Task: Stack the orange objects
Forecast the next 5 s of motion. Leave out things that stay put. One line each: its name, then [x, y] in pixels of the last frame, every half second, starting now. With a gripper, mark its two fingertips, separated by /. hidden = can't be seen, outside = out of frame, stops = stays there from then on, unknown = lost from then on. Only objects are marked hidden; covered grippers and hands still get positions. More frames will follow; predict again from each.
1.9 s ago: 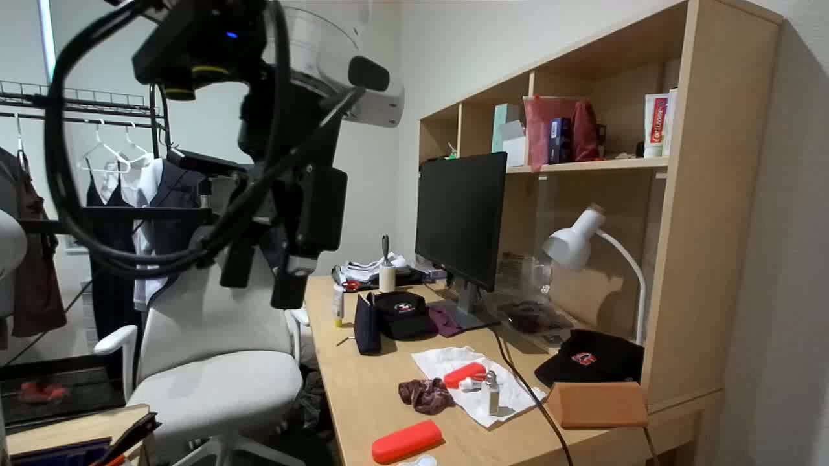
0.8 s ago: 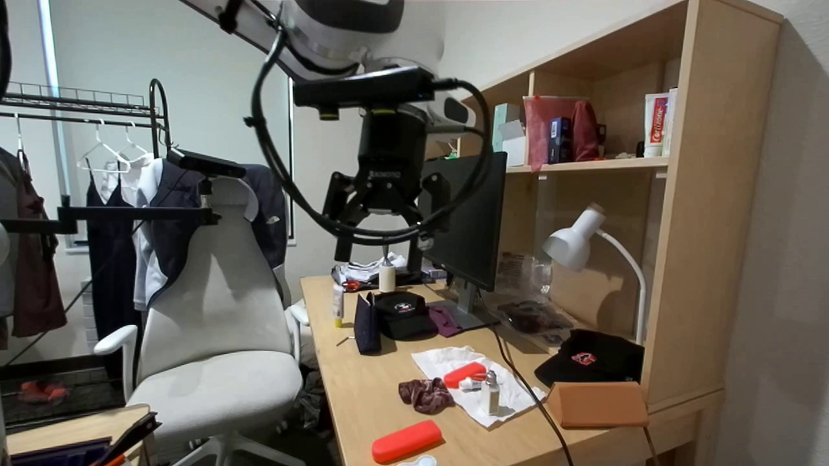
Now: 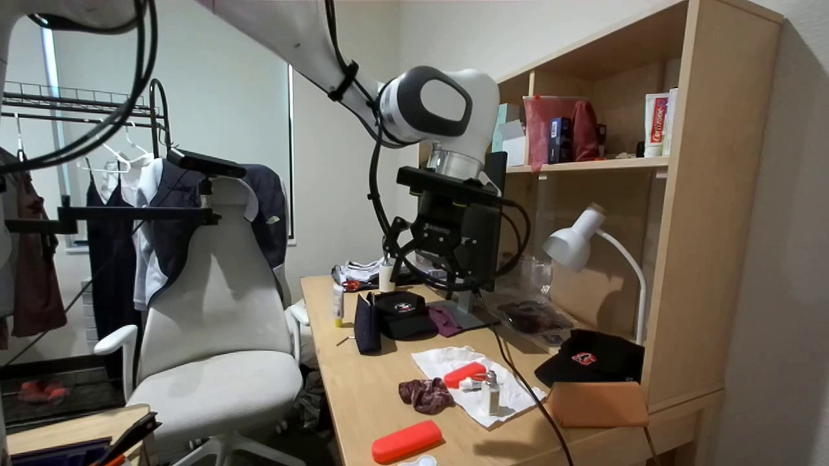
small bottle with silver cap: [490, 393] [490, 393] [490, 393] [490, 393] [490, 393] [490, 393] [490, 393] [490, 393] [495, 392] [511, 402] [512, 403]
gripper: [446, 299]/[396, 283] [448, 302]/[398, 286] [458, 312]/[413, 304] [464, 319]/[423, 313] [462, 332]/[426, 321] [469, 354]/[437, 340] [477, 372]/[446, 356] [481, 372]/[450, 356] [485, 367]/[454, 353] [491, 371]/[460, 357] [494, 372]/[463, 358]

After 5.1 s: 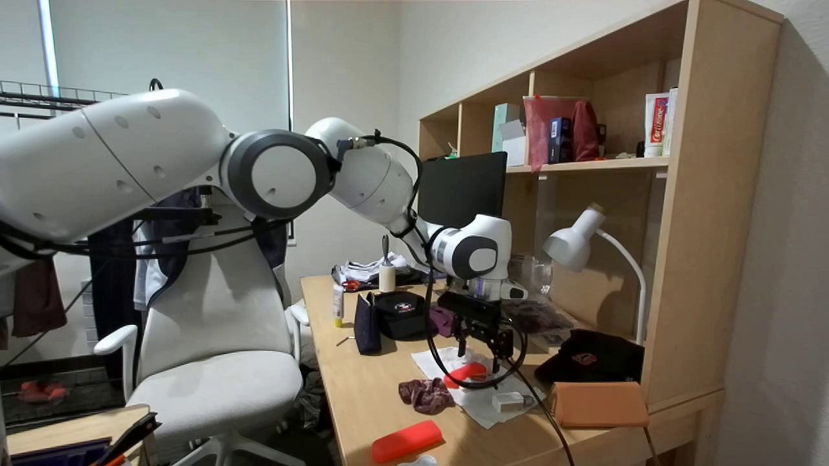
orange glasses case: [465, 375] [465, 375] [465, 375] [466, 367] [454, 349] [424, 348] [404, 362] [392, 380] [388, 404] [396, 414] [401, 419]
gripper: [494, 372]/[463, 357] [492, 373]/[467, 361] [489, 376]/[474, 368] [489, 369]/[474, 362] [480, 350]/[465, 343] [452, 346]/[437, 338] [424, 373]/[412, 360] [418, 389]/[407, 373] [421, 412]/[408, 397] [429, 418]/[414, 404] [433, 423]/[417, 410]

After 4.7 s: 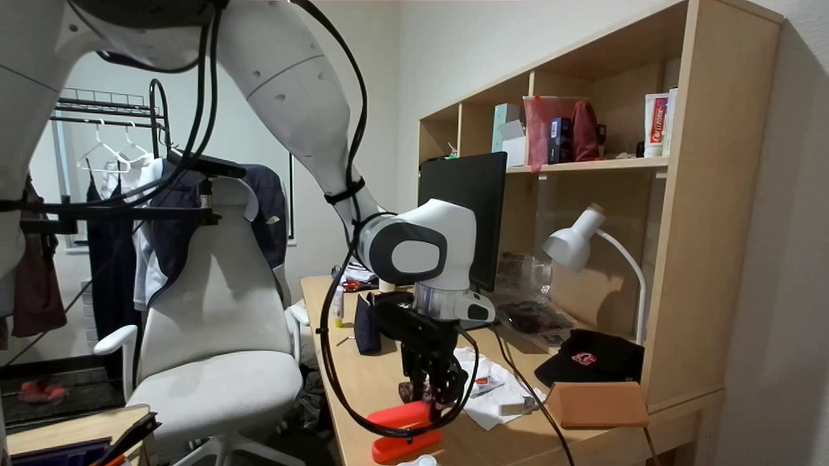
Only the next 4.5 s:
gripper: [434, 419]/[418, 405] [430, 429]/[413, 415] [435, 428]/[418, 416] [438, 427]/[420, 415] [449, 427]/[416, 405] [451, 422]/[417, 396] [411, 410]/[386, 376] [388, 378]/[366, 341] [394, 344]/[375, 315] [402, 323]/[383, 302]

